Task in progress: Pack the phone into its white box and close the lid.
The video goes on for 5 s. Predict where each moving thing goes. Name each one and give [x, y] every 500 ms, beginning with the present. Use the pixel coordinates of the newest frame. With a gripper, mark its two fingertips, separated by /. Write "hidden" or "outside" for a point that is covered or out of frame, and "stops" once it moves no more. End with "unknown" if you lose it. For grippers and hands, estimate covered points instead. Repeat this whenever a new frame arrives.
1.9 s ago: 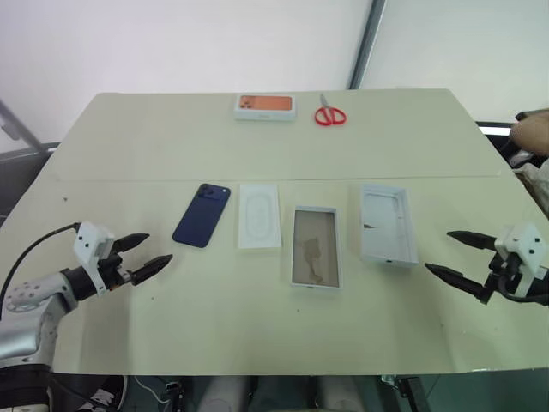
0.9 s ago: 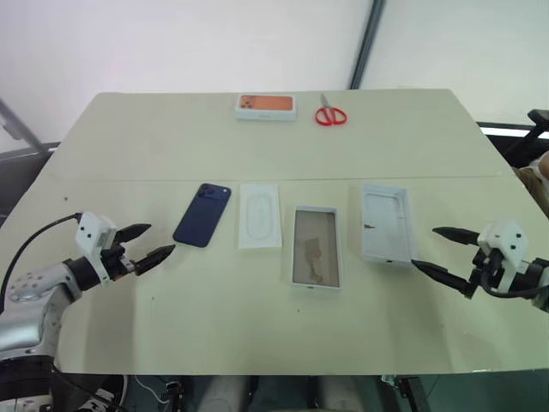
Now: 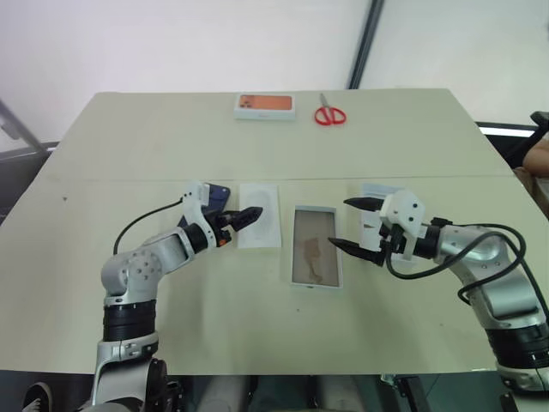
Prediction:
white insert tray: [259, 216] [260, 215] [264, 214] [269, 208] [260, 198] [263, 186] [266, 184] [281, 200] [285, 210] [286, 223] [283, 223]
white box base with brown interior: [316, 247] [317, 247] [321, 247] [326, 248] [323, 246] [310, 237] [291, 226] [286, 224] stops
left gripper: [260, 212]/[263, 209] [256, 216]/[260, 210] [256, 216]/[259, 210] [253, 218]/[255, 215] [244, 208]/[246, 206] [246, 199]/[248, 196] [249, 197]/[252, 194] [264, 211]/[267, 208] [269, 216]/[272, 213] [271, 213]/[280, 210] [233, 204]/[256, 211]
right gripper: [343, 202]/[327, 239] [344, 202]/[328, 239] [344, 200]/[328, 237] [340, 209]/[325, 247] [319, 255]/[313, 292] [304, 267]/[300, 278] [284, 247]/[280, 267] [324, 229]/[315, 258] [334, 219]/[323, 249] [328, 215]/[318, 241] [297, 208]/[293, 218]

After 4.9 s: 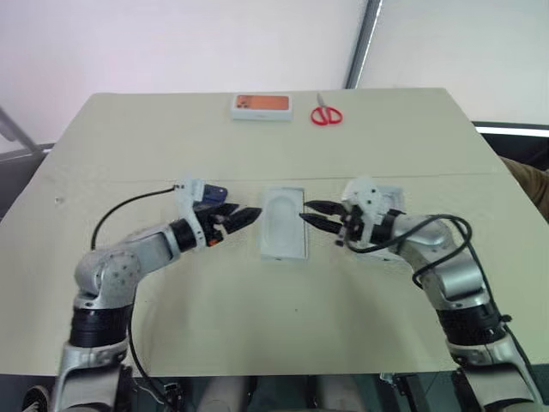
dark blue phone: [202, 215] [202, 215] [202, 215] [202, 215] [202, 217] [202, 219] [205, 221] [218, 225] [223, 226] stops
left gripper: [240, 205]/[262, 209] [205, 202]/[228, 217] [207, 200]/[230, 215] [208, 201]/[231, 215] [201, 210]/[219, 217] [194, 220]/[206, 219] [193, 227]/[202, 222] [208, 229]/[217, 225] [213, 230]/[222, 226] [213, 232]/[220, 228] [226, 233]/[234, 228]
right gripper: [304, 203]/[298, 215] [271, 227]/[270, 230] [272, 216]/[271, 219] [271, 206]/[270, 209] [248, 216]/[248, 219] [226, 226]/[225, 230] [214, 233]/[214, 236] [217, 232]/[217, 235] [228, 235]/[228, 238] [234, 238]/[234, 242] [234, 239]/[234, 242]

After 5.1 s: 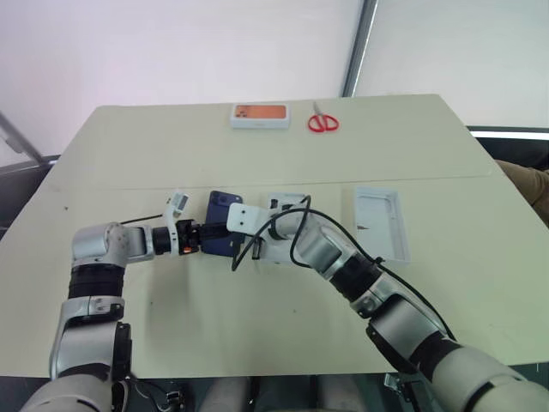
dark blue phone: [222, 224] [220, 225] [218, 224] [216, 222] [213, 205] [214, 202] [216, 203] [218, 205] [225, 206] [245, 221] [260, 239]
white insert tray: [281, 227] [281, 227] [280, 227] [280, 226] [280, 226] [282, 226] [283, 226] [281, 234] [277, 243] stops
white box base with brown interior: [281, 228] [281, 228] [280, 228] [280, 228] [280, 227] [282, 227] [283, 227] [281, 235] [278, 245] stops
left gripper: [230, 233]/[238, 227] [228, 235]/[236, 228] [225, 239]/[230, 235] [218, 238]/[220, 235] [220, 220]/[223, 217] [223, 216]/[226, 213] [226, 218]/[228, 214] [227, 219]/[229, 216] [233, 222]/[235, 219] [253, 237]/[255, 233] [267, 254]/[269, 250]
right gripper: [234, 239]/[234, 242] [232, 240]/[232, 244] [230, 241]/[230, 245] [237, 238]/[236, 248] [268, 238]/[262, 270] [277, 245]/[273, 269] [278, 251]/[275, 265] [274, 258]/[272, 277] [266, 261]/[265, 295] [292, 247]/[289, 285] [311, 229]/[304, 265]

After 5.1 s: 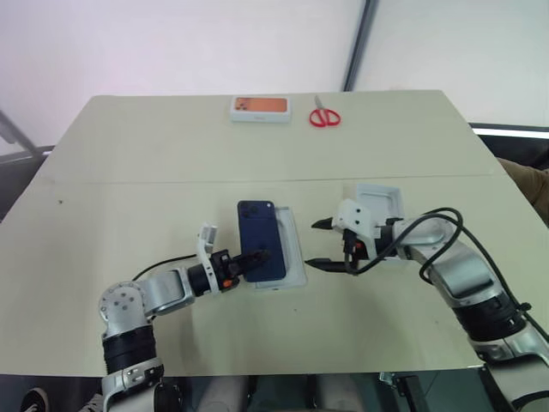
dark blue phone: [262, 241] [271, 244] [274, 245] [274, 245] [275, 247] [275, 247] [280, 247] [292, 239] [303, 239] [313, 240] [318, 240]
white insert tray: [276, 247] [276, 247] [276, 247] [276, 247] [276, 247] [276, 247] [280, 247] [293, 239] [303, 239] [314, 240] [319, 240]
white box base with brown interior: [277, 249] [277, 249] [277, 249] [277, 249] [277, 249] [277, 249] [281, 248] [293, 239] [303, 240] [314, 241] [319, 242]
left gripper: [268, 257]/[270, 253] [274, 255]/[278, 246] [277, 257]/[287, 250] [268, 257]/[277, 250] [265, 248]/[273, 243] [232, 243]/[235, 240] [255, 260]/[256, 257] [268, 238]/[269, 235] [278, 236]/[280, 233] [288, 238]/[289, 235] [292, 241]/[293, 239]
right gripper: [311, 227]/[304, 262] [310, 223]/[303, 259] [308, 221]/[301, 257] [307, 221]/[300, 257] [306, 221]/[299, 257] [307, 236]/[307, 239] [302, 239]/[302, 242] [315, 234]/[315, 237] [326, 236]/[326, 238] [336, 236]/[336, 239] [341, 241]/[341, 244]

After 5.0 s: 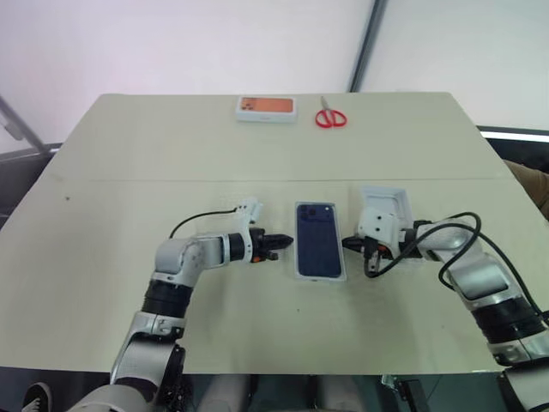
dark blue phone: [318, 240] [318, 240] [318, 240] [318, 240] [318, 240] [315, 240] [312, 239] [308, 239] [307, 239] hidden hidden
white insert tray: [319, 240] [319, 240] [319, 240] [319, 240] [319, 240] [315, 240] [312, 239] [308, 239] [307, 239] hidden hidden
white box base with brown interior: [319, 242] [319, 242] [319, 242] [319, 242] [319, 242] [315, 242] [312, 241] stops
white box lid with blue phone picture: [390, 227] [398, 228] [401, 225] [396, 224] [387, 216] [368, 178] [349, 140] [286, 188] [263, 217] [272, 231] [288, 234]
left gripper: [292, 241]/[293, 239] [252, 226]/[255, 227] [226, 209]/[242, 227] [232, 219]/[243, 247] [238, 225]/[247, 259] [238, 219]/[249, 251] [238, 212]/[251, 243] [220, 199]/[238, 225] [227, 205]/[243, 228] [246, 223]/[254, 235] [263, 227]/[268, 235]
right gripper: [341, 241]/[341, 244] [357, 249]/[357, 251] [389, 191]/[360, 213] [380, 204]/[359, 233] [368, 207]/[352, 236] [352, 184]/[342, 200] [337, 161]/[332, 163] [284, 205]/[280, 203] [263, 232]/[258, 229] [279, 234]/[275, 232] [310, 224]/[308, 225]

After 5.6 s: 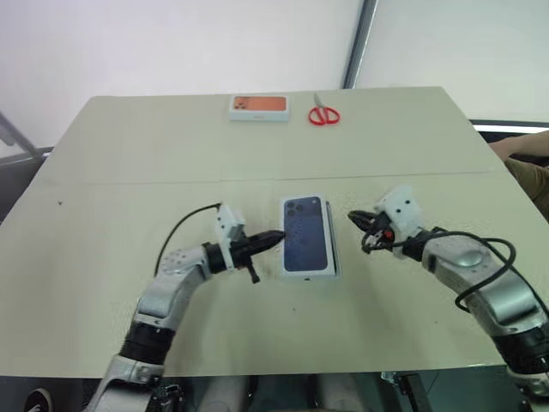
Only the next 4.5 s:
white box lid with blue phone picture: [307, 237] [309, 237] [314, 237] [319, 236] stops
left gripper: [284, 233]/[286, 234] [273, 235]/[275, 237] [286, 241]/[288, 243] [290, 241]/[292, 243] [291, 242]/[293, 244] [292, 243]/[293, 245] [292, 244]/[294, 245] [296, 241]/[298, 243] [303, 237]/[304, 240] [309, 233]/[311, 236]
right gripper: [348, 213]/[347, 215] [335, 221]/[334, 224] [337, 223]/[336, 226] [342, 225]/[341, 228] [343, 228]/[342, 231] [345, 233]/[344, 236] [346, 238]/[345, 240] [343, 231]/[342, 233] [333, 232]/[333, 235] [324, 233]/[323, 236]

